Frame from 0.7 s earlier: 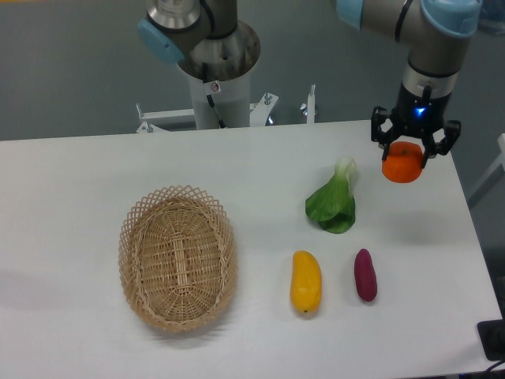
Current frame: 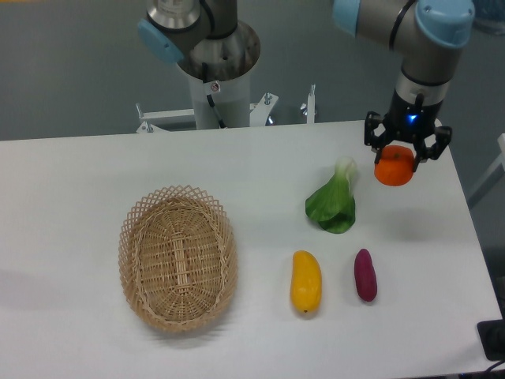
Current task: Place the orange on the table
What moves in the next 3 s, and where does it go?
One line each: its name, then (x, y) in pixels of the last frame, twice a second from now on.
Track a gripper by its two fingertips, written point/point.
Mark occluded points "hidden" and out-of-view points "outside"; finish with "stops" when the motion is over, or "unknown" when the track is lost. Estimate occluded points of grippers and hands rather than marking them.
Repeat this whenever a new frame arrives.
orange: (395, 166) (387, 185) (398, 214) (395, 227) (392, 228) stops
gripper: (411, 167)/(379, 160) (400, 186)/(370, 180) (413, 217)/(384, 210) (410, 228)/(382, 222) (408, 229)/(378, 223) (420, 227)/(377, 219) (439, 220)/(392, 213)

